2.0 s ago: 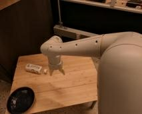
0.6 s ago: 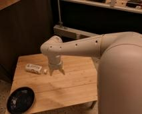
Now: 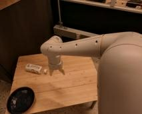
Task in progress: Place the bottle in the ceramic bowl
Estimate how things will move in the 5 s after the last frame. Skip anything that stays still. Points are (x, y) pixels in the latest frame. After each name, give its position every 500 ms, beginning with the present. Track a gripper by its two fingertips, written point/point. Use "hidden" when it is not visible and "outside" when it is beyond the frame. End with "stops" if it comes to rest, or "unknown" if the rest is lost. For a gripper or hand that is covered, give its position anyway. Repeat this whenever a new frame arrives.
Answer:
robot's right gripper: (50, 74)/(64, 73) (47, 77)/(60, 71) (46, 79)/(57, 70) (46, 78)/(56, 68) (42, 71)/(51, 61) (34, 65)/(41, 54) (34, 64)/(40, 53) (33, 64)/(40, 53) (34, 64)/(40, 53) (34, 64)/(39, 53) (34, 65)/(38, 55)

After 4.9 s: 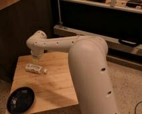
robot's right gripper: (34, 65)/(38, 54) (34, 66)/(39, 56) (33, 69)/(38, 60) (32, 72)/(37, 62) (31, 74)/(35, 64) (31, 75)/(35, 65) (33, 74)/(37, 64) (32, 74)/(37, 64) (33, 72)/(37, 63) (33, 72)/(37, 62) (31, 72)/(33, 65)

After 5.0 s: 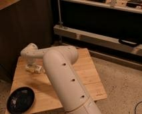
plastic bottle with white label: (35, 69) (33, 70) (30, 65) (22, 71) (13, 81) (13, 81) (10, 82) (1, 95) (4, 103) (7, 103) (9, 102)
robot's right gripper: (31, 72)/(33, 65) (30, 69)/(31, 69) (28, 65)/(28, 64) (18, 70)/(19, 69) (9, 80)/(9, 79) (9, 80)/(9, 79) (6, 82)/(6, 81) outside outside outside outside

